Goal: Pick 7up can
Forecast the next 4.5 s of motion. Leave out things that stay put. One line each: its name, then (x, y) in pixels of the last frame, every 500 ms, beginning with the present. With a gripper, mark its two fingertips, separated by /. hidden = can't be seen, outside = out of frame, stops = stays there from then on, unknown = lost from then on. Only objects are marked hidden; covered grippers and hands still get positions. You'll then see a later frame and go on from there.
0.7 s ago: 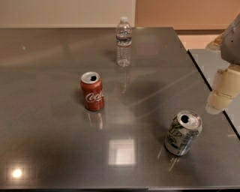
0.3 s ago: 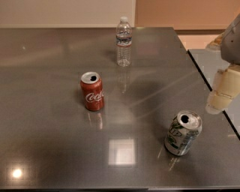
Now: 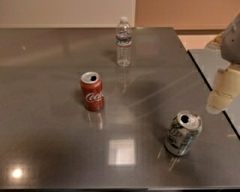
7up can: (183, 133) (183, 133) (183, 133) (183, 133) (183, 133) (183, 133) (184, 130) (186, 126) (188, 122) (192, 111)
robot gripper: (206, 47)/(211, 112) (207, 53)/(219, 122) (202, 63)/(218, 135) (195, 75)/(213, 149) (187, 87)/(208, 164) (180, 98)/(197, 163) (179, 101)/(192, 155) (180, 100)/(191, 143) (181, 100)/(189, 131) (186, 86)/(194, 119)

